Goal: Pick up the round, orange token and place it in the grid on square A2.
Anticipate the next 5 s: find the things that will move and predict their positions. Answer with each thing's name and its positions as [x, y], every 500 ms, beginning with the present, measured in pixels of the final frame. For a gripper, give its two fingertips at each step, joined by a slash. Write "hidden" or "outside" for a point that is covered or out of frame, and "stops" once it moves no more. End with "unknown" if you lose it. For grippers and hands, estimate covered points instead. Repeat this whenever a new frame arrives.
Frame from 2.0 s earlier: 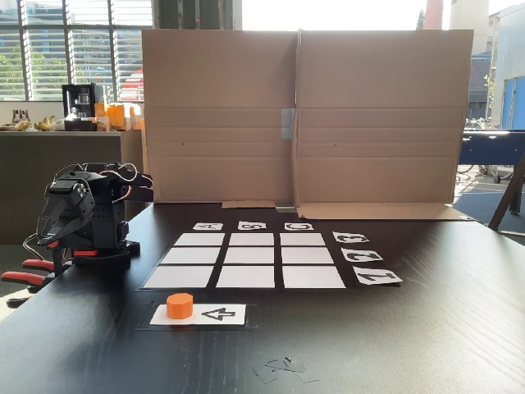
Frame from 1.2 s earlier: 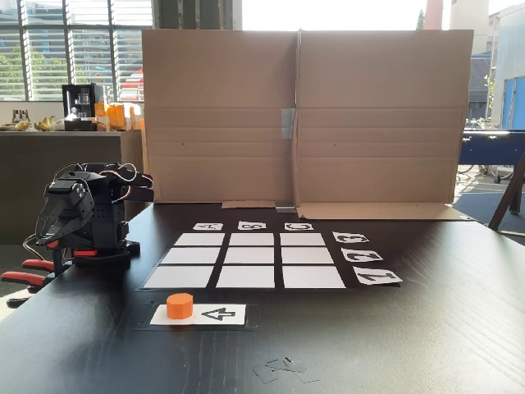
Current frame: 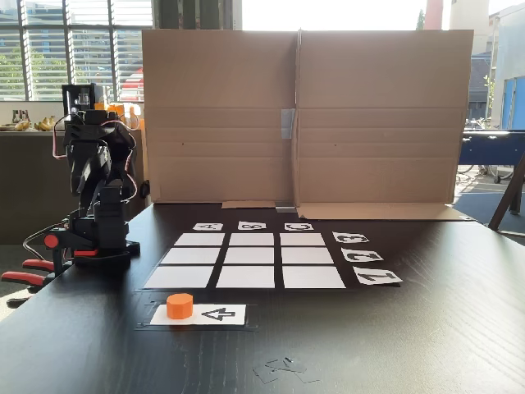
round orange token: [180, 306] [180, 306] [180, 306] [180, 306] [180, 306] [180, 306] [180, 306] [177, 302] [172, 295] [175, 274] [187, 234]
black robot gripper: [84, 209]/[75, 194] [114, 208]/[98, 199] [127, 202]/[107, 206] [132, 225]/[147, 238] [167, 262]/[162, 265] [175, 286]/[176, 295] [178, 300]/[178, 310] [177, 302]/[177, 312] [172, 296]/[172, 306] [173, 277]/[177, 284] [181, 240]/[195, 240]

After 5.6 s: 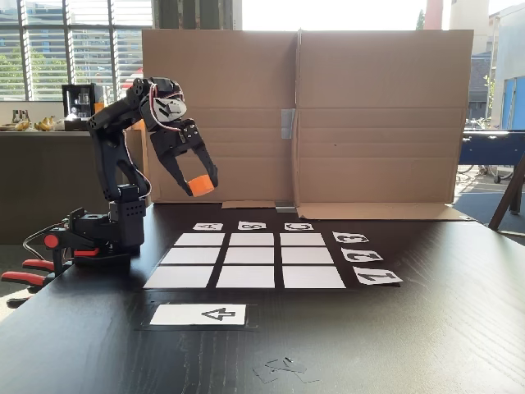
round orange token: [201, 185] [207, 180] [202, 197] [196, 218] [195, 239] [188, 251] stops
black robot gripper: [191, 195]/[216, 186] [199, 190]/[218, 181] [194, 205]/[212, 196] [189, 226]/[204, 217] [188, 246]/[202, 237] [183, 257]/[199, 248] [197, 247]/[217, 230] [211, 238]/[235, 212] [225, 205]/[253, 166] [177, 128]/[202, 77] [105, 107]/[117, 52]

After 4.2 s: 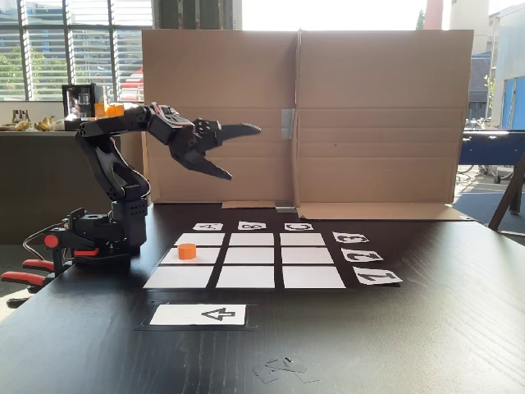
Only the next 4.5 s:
black robot gripper: [231, 178]/[261, 130] [141, 95]/[162, 41] [81, 115]/[87, 60] [55, 185]/[53, 182] [60, 230]/[57, 226] [62, 248]/[59, 244] stops

